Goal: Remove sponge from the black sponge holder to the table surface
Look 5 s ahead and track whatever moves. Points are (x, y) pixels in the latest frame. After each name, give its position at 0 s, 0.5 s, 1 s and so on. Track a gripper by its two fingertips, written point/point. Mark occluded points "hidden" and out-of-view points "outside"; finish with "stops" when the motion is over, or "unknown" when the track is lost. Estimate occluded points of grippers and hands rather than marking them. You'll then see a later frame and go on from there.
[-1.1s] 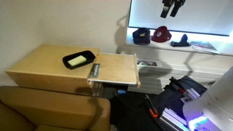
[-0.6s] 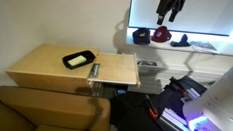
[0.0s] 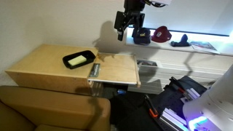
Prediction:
gripper: (133, 37)/(121, 39) (129, 42)/(117, 45) (99, 49)/(83, 50) (100, 52)/(85, 52) (91, 53)/(77, 49) (88, 55)/(75, 50) (86, 58)/(77, 51) (84, 58)/(76, 51) (83, 61)/(76, 54) (84, 65)/(76, 58) (83, 63)/(78, 59)

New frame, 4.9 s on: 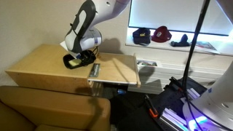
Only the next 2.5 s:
yellow sponge: (77, 61) (78, 60) (76, 57) (91, 47) (118, 52) (120, 60)
gripper: (83, 63)/(77, 59) (81, 61)/(80, 60) (79, 57)/(78, 56) (88, 44)/(88, 43) (119, 51)/(118, 51) (123, 64)/(123, 64)

